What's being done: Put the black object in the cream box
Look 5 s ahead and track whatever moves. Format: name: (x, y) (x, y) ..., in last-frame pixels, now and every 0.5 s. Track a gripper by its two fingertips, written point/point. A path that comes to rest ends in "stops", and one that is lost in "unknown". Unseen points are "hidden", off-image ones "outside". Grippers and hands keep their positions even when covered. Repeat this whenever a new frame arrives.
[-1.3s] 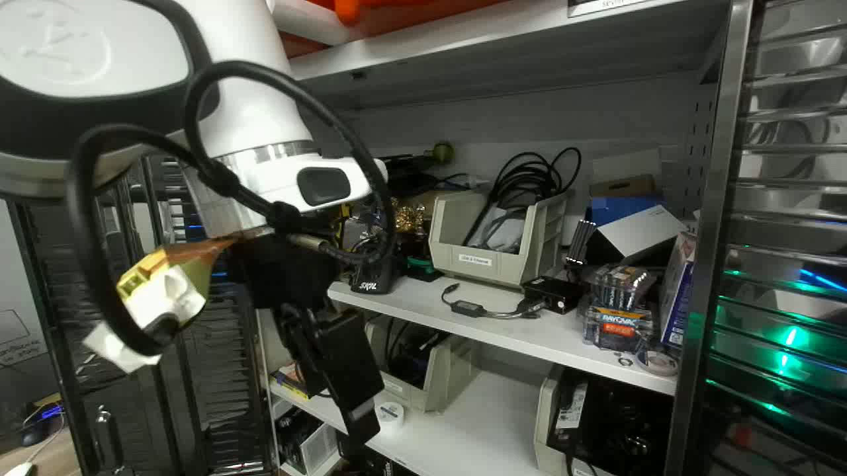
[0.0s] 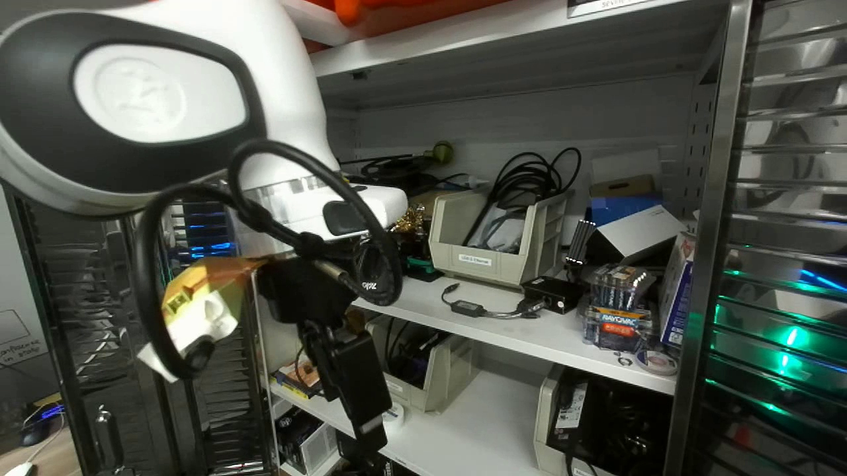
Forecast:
black adapter cable: (491, 307) (491, 307) (491, 307) (491, 307) (491, 307) (485, 309) (471, 312) (466, 306) (459, 291) (458, 239) (474, 175)
gripper: (374, 446)/(338, 398) (419, 376)/(404, 334) (457, 322)/(452, 288) (466, 315)/(465, 285) (471, 324)/(470, 297) (469, 328)/(468, 309) (466, 330)/(463, 321) (461, 336)/(456, 328) (447, 312)/(440, 300) (446, 263)/(441, 249) (469, 179)/(464, 167)

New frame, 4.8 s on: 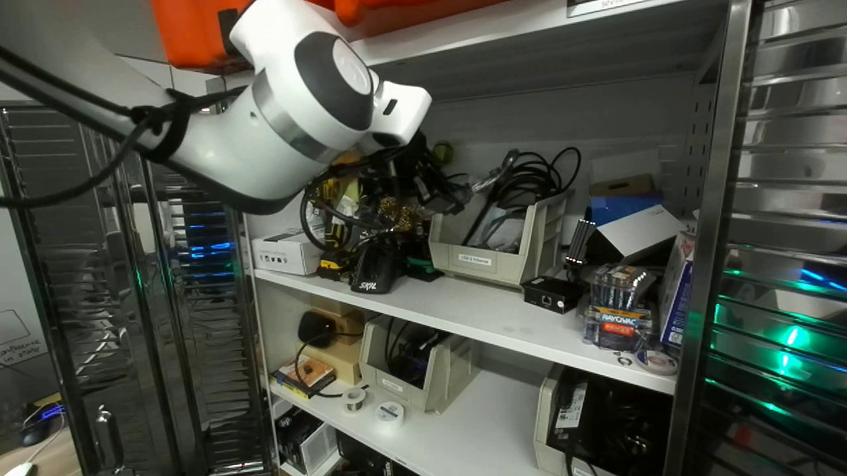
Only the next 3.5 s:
black adapter cable: (466, 192) (486, 149) (498, 173) (503, 216) (502, 228) stops
gripper: (458, 209)/(454, 196) (486, 152)/(479, 141) (498, 186)/(489, 178) (511, 203)/(494, 190) (510, 216)/(482, 198) (471, 287)/(443, 263) (404, 347)/(377, 320) (385, 362)/(355, 334)

